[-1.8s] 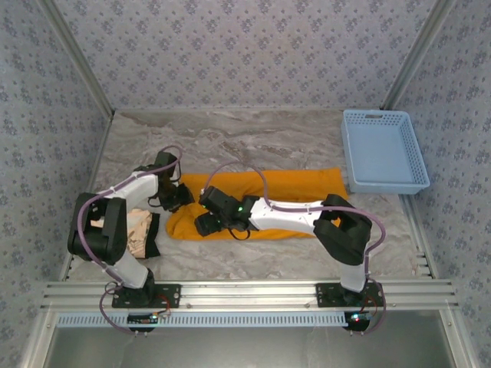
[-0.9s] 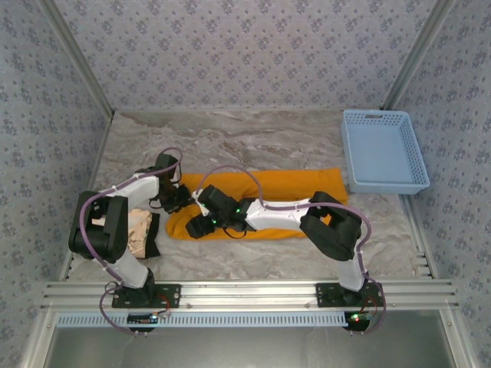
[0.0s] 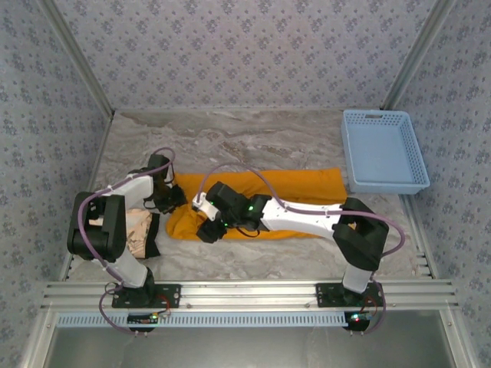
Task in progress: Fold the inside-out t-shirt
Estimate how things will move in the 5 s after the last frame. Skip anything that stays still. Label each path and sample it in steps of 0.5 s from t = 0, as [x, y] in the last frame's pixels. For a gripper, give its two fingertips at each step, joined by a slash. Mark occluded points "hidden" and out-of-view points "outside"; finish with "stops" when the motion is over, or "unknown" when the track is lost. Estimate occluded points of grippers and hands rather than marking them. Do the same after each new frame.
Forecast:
robot's left gripper: [181, 207]/[184, 205] [182, 207]/[186, 204] [182, 205]/[186, 203] [183, 205]/[186, 203] [183, 205]/[187, 202] [182, 200]/[186, 197] [194, 227]/[202, 224] [194, 233]/[198, 231] [193, 233]/[195, 232] [192, 234]/[199, 233] [189, 232]/[189, 232]
robot's right gripper: [200, 234]/[208, 221] [194, 235]/[205, 222] [196, 233]/[209, 223] [194, 227]/[203, 220] [190, 241]/[195, 235] [208, 219]/[215, 209] [230, 227]/[239, 219] [234, 226]/[235, 225] [243, 229]/[249, 226] [231, 216]/[239, 212] [240, 211]/[242, 210]

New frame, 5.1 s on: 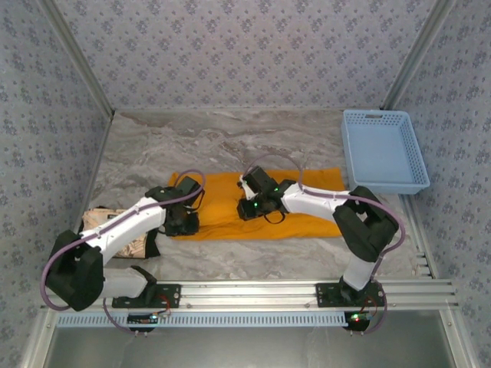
orange t-shirt: [259, 205] [259, 205] [259, 205] [257, 205] [255, 205] [246, 199] [243, 194] [247, 192] [250, 190] [256, 192] [264, 195]
robot's left gripper: [187, 232]/[189, 232] [185, 222]/[193, 219] [197, 217]/[198, 217] [185, 201]/[194, 199] [201, 205]/[211, 206] [196, 232]/[208, 233] [233, 244]/[244, 245] [272, 215]/[283, 215] [190, 199]/[202, 194] [200, 205]/[212, 204] [236, 207]/[248, 216]
robot's right gripper: [240, 214]/[243, 214] [238, 214]/[245, 211] [219, 219]/[224, 217] [249, 187]/[262, 184] [314, 214]/[327, 220] [302, 180]/[313, 183] [281, 149]/[291, 152] [283, 138]/[296, 141] [235, 224]/[246, 220] [263, 244]/[275, 241] [291, 207]/[305, 209]

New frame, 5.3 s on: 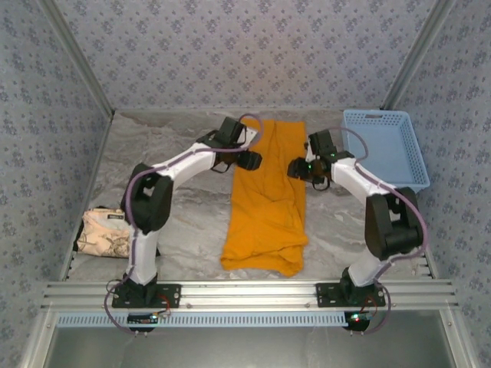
orange t-shirt: [268, 197] [266, 198] [259, 204] [258, 205] [258, 205] [258, 205] [258, 205] [258, 209] [257, 215] [256, 212] [254, 205]
robot's left gripper: [245, 158]/[258, 163] [238, 174]/[252, 177] [218, 185]/[233, 186] [239, 203]/[246, 220] [238, 247]/[230, 269] [238, 259]/[230, 277] [239, 258]/[231, 277] [240, 263]/[232, 280] [247, 278]/[247, 279] [242, 267]/[242, 268] [222, 194]/[222, 194]
robot's right gripper: [290, 173]/[302, 177] [276, 165]/[286, 167] [252, 170]/[263, 171] [290, 145]/[306, 135] [301, 257]/[293, 233] [309, 271]/[297, 249] [311, 266]/[300, 243] [311, 272]/[300, 246] [304, 264]/[304, 263] [304, 262]/[304, 262] [285, 194]/[285, 194]

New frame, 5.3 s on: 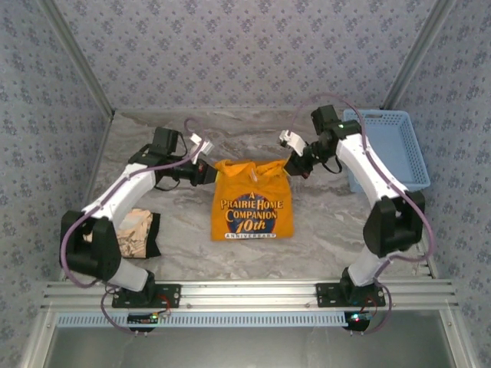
orange t-shirt: [252, 200] [251, 195] [251, 192] [251, 196] [251, 204] [251, 212] [252, 217] [252, 217] [252, 217] [250, 187] [246, 187]
robot's left gripper: [222, 176]/[222, 176] [215, 164]/[223, 162] [208, 156]/[219, 155] [228, 207]/[239, 209] [218, 220]/[232, 220] [209, 183]/[227, 176] [216, 184]/[231, 178] [223, 183]/[232, 180] [236, 183]/[237, 182] [229, 129]/[229, 129] [230, 232]/[230, 233]
robot's right gripper: [283, 171]/[283, 170] [276, 157]/[283, 154] [276, 161]/[288, 157] [270, 211]/[278, 208] [280, 215]/[302, 210] [287, 182]/[300, 184] [281, 181]/[293, 183] [281, 182]/[284, 183] [279, 181]/[280, 181] [275, 129]/[275, 129] [275, 217]/[275, 216]

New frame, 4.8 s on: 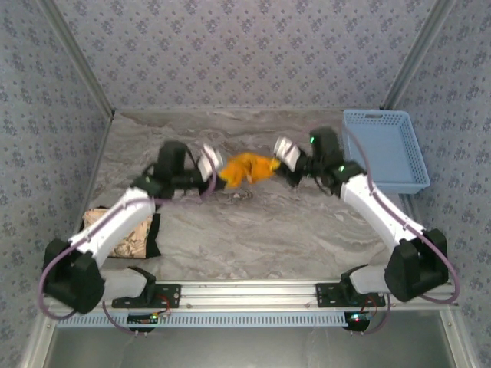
orange t-shirt: [249, 169] [242, 215] [245, 213] [248, 211] stops
robot's left gripper: [231, 178]/[232, 179] [232, 244]/[233, 245] [237, 236]/[237, 237] [226, 206]/[227, 207] [218, 208]/[219, 208] [203, 202]/[216, 202] [239, 204]/[245, 206] [233, 215]/[239, 218] [217, 209]/[229, 213] [154, 171]/[183, 171] [146, 184]/[173, 186]
robot's right gripper: [270, 166]/[270, 166] [283, 230]/[283, 230] [292, 217]/[292, 217] [279, 183]/[279, 183] [274, 182]/[274, 181] [278, 178]/[286, 170] [265, 186]/[273, 182] [256, 199]/[263, 195] [256, 194]/[266, 187] [300, 156]/[326, 150] [320, 172]/[346, 170]

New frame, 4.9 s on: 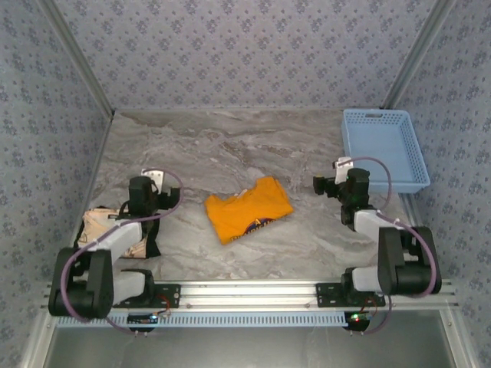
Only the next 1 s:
robot's left gripper: [147, 186]/[173, 189] [146, 178]/[171, 179] [144, 177]/[169, 176]

